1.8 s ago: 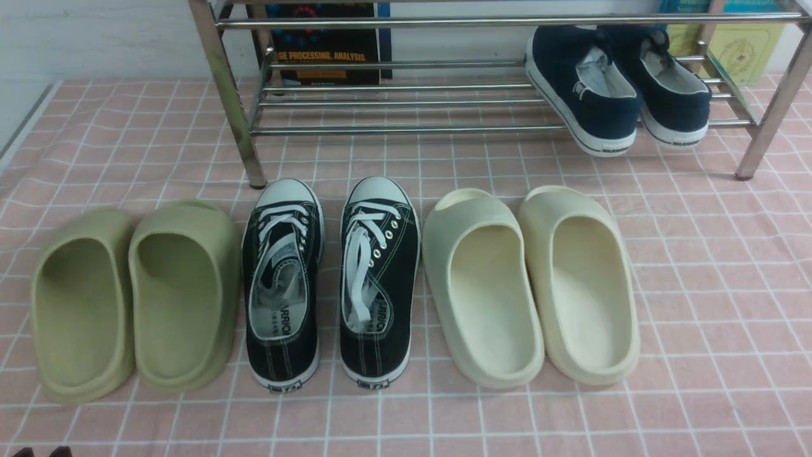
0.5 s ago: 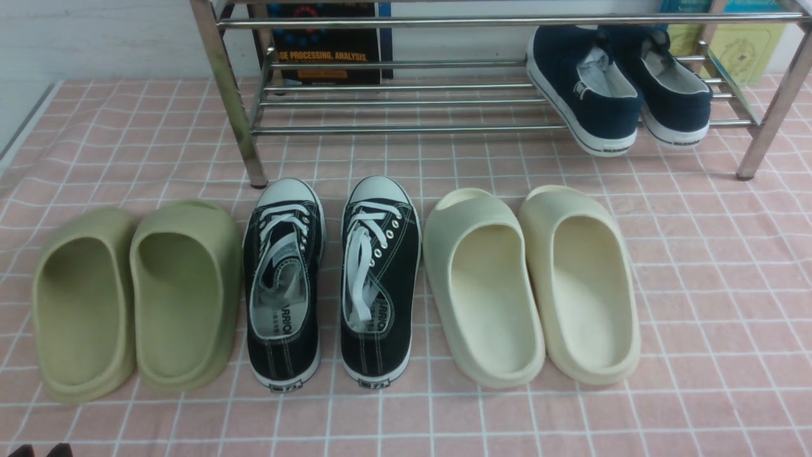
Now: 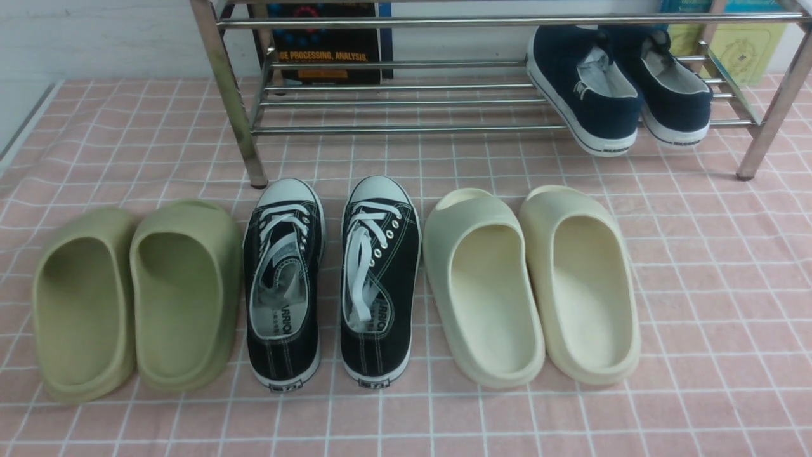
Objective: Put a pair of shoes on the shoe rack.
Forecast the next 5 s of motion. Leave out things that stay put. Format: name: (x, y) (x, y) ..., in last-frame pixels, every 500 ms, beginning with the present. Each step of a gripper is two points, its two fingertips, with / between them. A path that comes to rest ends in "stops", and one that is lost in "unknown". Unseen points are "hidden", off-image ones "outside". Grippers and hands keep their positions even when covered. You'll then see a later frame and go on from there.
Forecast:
black canvas sneaker with white laces: (284, 284) (284, 284) (284, 284) (284, 284) (284, 284) (297, 199) (324, 118) (332, 90) (329, 88) (332, 88) (339, 88)
robot's left gripper: outside outside (75, 264)/(75, 264) (219, 286)/(245, 285) (261, 310)/(287, 316) (255, 213)/(256, 213) (306, 120)/(307, 120) (328, 78)/(336, 77) (306, 56)/(336, 51) (291, 159)/(294, 159) (336, 153)/(338, 154)

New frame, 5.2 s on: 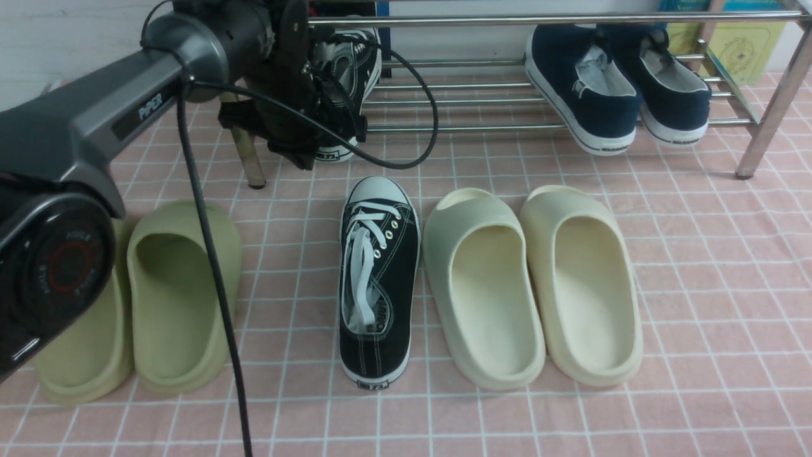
black canvas sneaker with white laces: (378, 282) (378, 282) (378, 282) (396, 220) (414, 159) (426, 108) (415, 101) (414, 102) (415, 96) (416, 90) (416, 86)
robot's left gripper: (327, 159)/(328, 159) (346, 97)/(350, 98) (355, 238)/(390, 241) (375, 298)/(396, 299) (389, 152)/(396, 152) (429, 103)/(434, 103) (418, 97)/(447, 96) (457, 85)/(479, 89) (436, 209)/(437, 209) (436, 166)/(437, 166) (456, 139)/(457, 139)

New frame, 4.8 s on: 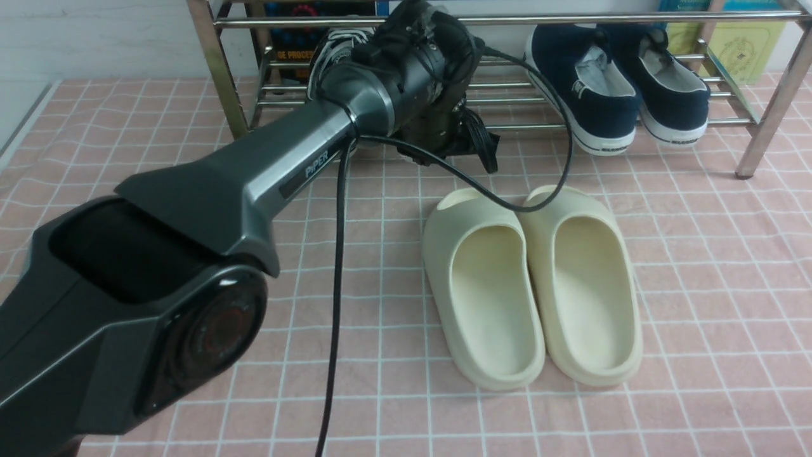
robot's left gripper: (449, 153)/(450, 153) (440, 133)/(446, 135) (454, 59)/(477, 70) outside (81, 163)/(82, 164) outside (166, 454)/(168, 456) (77, 454)/(80, 454) outside stops

